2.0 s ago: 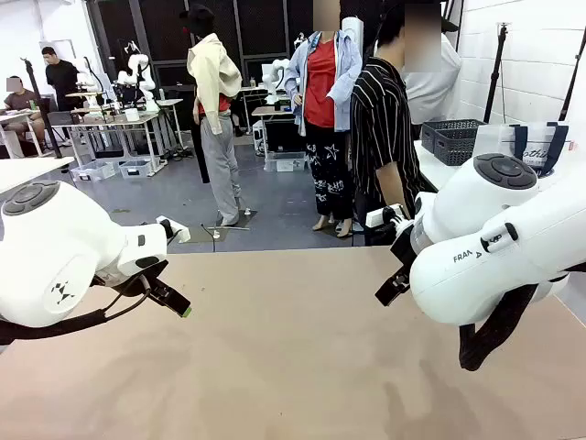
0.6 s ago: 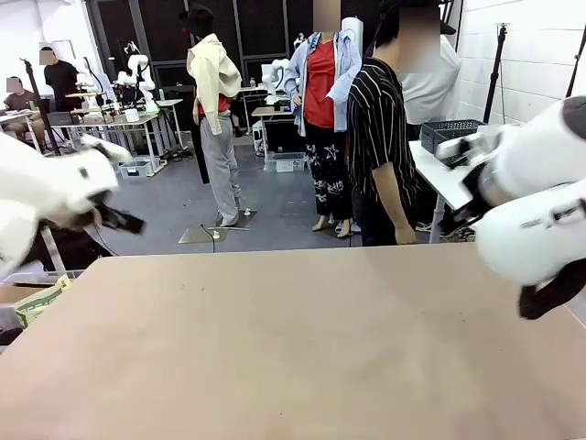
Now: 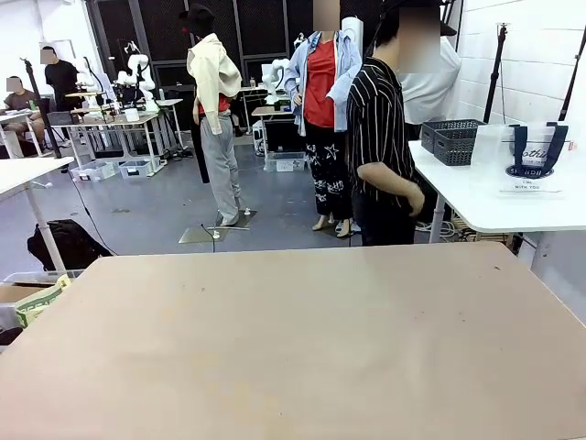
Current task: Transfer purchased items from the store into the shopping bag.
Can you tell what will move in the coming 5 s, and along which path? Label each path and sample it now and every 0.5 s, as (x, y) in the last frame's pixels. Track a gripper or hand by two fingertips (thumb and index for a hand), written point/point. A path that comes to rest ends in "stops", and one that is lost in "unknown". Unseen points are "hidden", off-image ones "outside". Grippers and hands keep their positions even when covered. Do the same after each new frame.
translucent shopping bag with navy handles: (520, 159) (521, 158) (523, 158) (515, 155) (472, 144) (427, 141) (357, 148) (302, 163) (276, 173) (273, 235) (274, 294)
hand on the left: (419, 207)/(412, 215) (440, 191)/(439, 198) (460, 175)/(467, 181) (467, 162)/(479, 166) (421, 158)/(432, 160) (378, 158)/(389, 162) (316, 164)/(325, 170) (287, 176)/(287, 182) (290, 186)/(282, 194) outside outside
hand on the right: outside outside outside outside outside (391, 224)/(396, 230) (375, 232)/(379, 239) (371, 243)/(377, 250) outside outside outside

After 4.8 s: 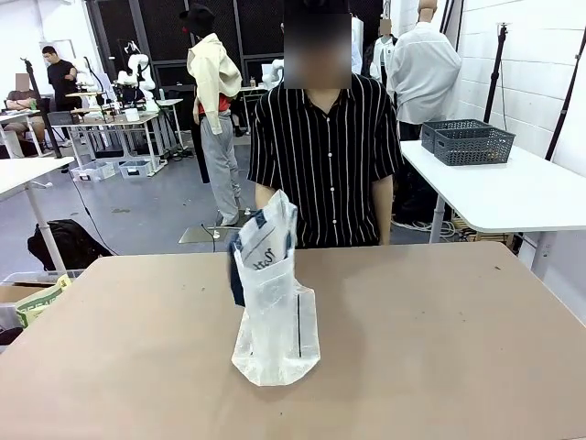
robot's left gripper: outside outside outside (45, 146)/outside (205, 116)/(173, 102) (223, 122)/(193, 110) (256, 151)/(225, 145) (285, 186)/(254, 182) (287, 200)/(256, 195) (287, 216)/(257, 212) (286, 224)/(257, 219)
robot's right gripper: outside outside outside outside/(572, 200) (479, 127)/(439, 139) (469, 131)/(430, 143) (392, 170)/(355, 182) (336, 201)/(295, 216) (336, 232)/(295, 247) (328, 241)/(288, 253) (324, 236)/(283, 248)

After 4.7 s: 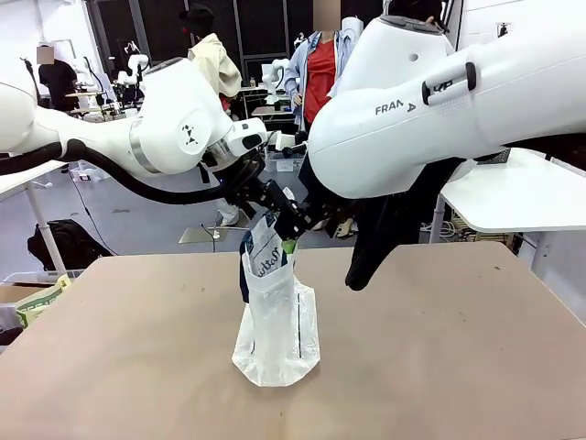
translucent shopping bag with navy handles: (274, 294) (274, 295) (274, 295) (271, 289) (266, 280) (258, 278) (250, 279) (242, 280) stops
dark gray plastic basket: (473, 146) hidden hidden hidden hidden hidden hidden (366, 223) (375, 241) (390, 268) (393, 279)
coiled black cable: hidden hidden hidden hidden hidden hidden hidden hidden hidden (385, 258) (388, 272)
small white oblong item: hidden hidden hidden hidden hidden hidden hidden hidden hidden (377, 255) (378, 269)
brown spiral notebook: hidden hidden hidden hidden hidden hidden hidden hidden hidden (360, 263) (365, 279)
yellow tape measure: hidden hidden hidden hidden hidden hidden hidden hidden hidden (399, 257) (402, 272)
yellow utility knife: hidden hidden hidden hidden hidden hidden hidden hidden hidden (394, 290) (396, 305)
red and black pen: hidden hidden hidden hidden hidden hidden hidden hidden hidden (408, 255) (412, 269)
hand on the left: outside outside outside outside outside outside outside outside outside (338, 236)/(333, 255) (337, 247)/(334, 269)
hand on the right: outside outside outside outside outside outside outside outside outside (413, 211)/(432, 230) (417, 228)/(437, 247)
robot's left gripper: (285, 223)/(256, 218) (286, 224)/(256, 219) (284, 224)/(257, 218) (276, 225)/(263, 222) (245, 217)/(245, 217) (189, 220)/(188, 220) (170, 232)/(169, 232) (176, 232)/(175, 232) stops
robot's right gripper: (327, 235)/(286, 247) (320, 243)/(278, 255) (312, 250)/(275, 260) (303, 251)/(287, 255) (306, 252)/(306, 252) (313, 255)/(312, 255) stops

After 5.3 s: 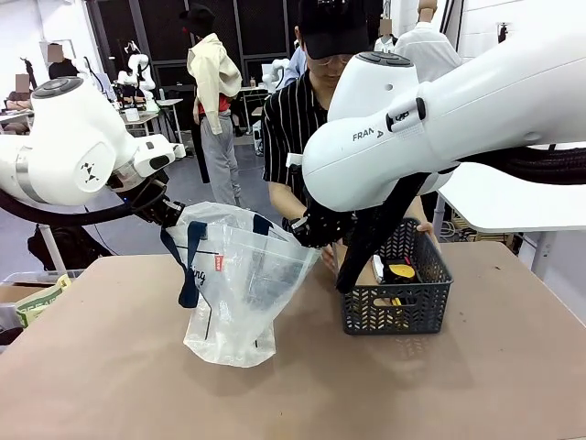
coiled black cable: (388, 272) (388, 272) (388, 272) (388, 272) (388, 272) (388, 272) hidden hidden (235, 186) hidden hidden
small white oblong item: (378, 269) (378, 269) (378, 269) (378, 269) (378, 269) (378, 269) hidden hidden (248, 136) hidden hidden
hand on the left: (337, 247)/(334, 269) (337, 247)/(334, 269) (337, 247)/(334, 269) (337, 247)/(334, 269) (366, 251)/(362, 263) (396, 254)/(389, 257) outside (317, 149)/(311, 160) (257, 151)/(247, 156) (248, 216)/(240, 228) outside

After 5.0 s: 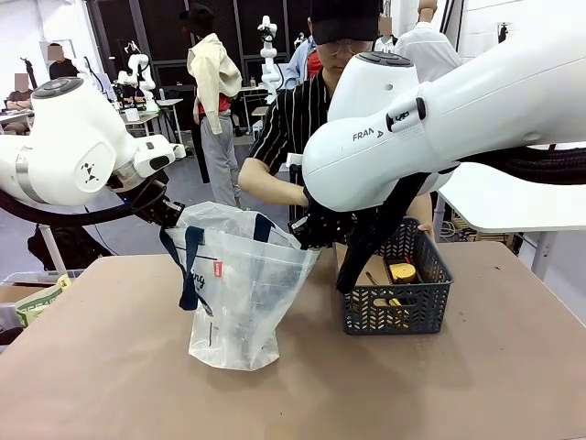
brown spiral notebook: (365, 279) (363, 253) (361, 228) (301, 180) (252, 172) (240, 233) (236, 298) stops
black and yellow tool: hidden hidden (423, 297) (423, 297) (423, 297) (423, 297) (421, 290) (415, 271) (409, 253) (373, 237) (291, 225)
yellow utility knife: (396, 305) (393, 310) (389, 315) stops
hand on the left: outside outside outside (263, 106)/(254, 126) (254, 120)/(243, 139) (269, 154)/(258, 168) (317, 191)/(313, 202) (350, 210)/(350, 225) (383, 230)/(386, 247) (373, 234)/(373, 255) (299, 215)/(283, 241)

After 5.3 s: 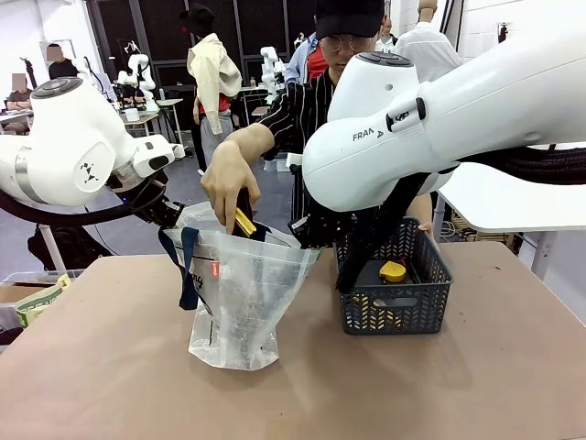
yellow tape measure: (393, 271) (393, 271) (393, 271) (393, 271) (393, 271) (388, 275) (386, 276) (367, 266) (283, 208) (250, 294) (245, 319)
black and yellow tool: (242, 218) (258, 322) (247, 330) stops
yellow utility knife: (387, 317) (387, 317) (387, 317) (398, 286) (409, 254) (413, 257) (406, 256) (378, 251) (296, 188) (255, 271) (250, 310)
red and black pen: (412, 269) (412, 269) (412, 269) (412, 269) (412, 269) (412, 269) (411, 266) (382, 259) (299, 196) hidden hidden
hand on the left: (255, 203)/(230, 233) (279, 216)/(251, 232) (383, 277)/(371, 288) (394, 262)/(386, 275) (406, 247)/(402, 263) (414, 250)/(409, 269) (409, 253)/(403, 271) (373, 249)/(367, 267) (289, 184)/(277, 210) (246, 214)/(233, 233) outside

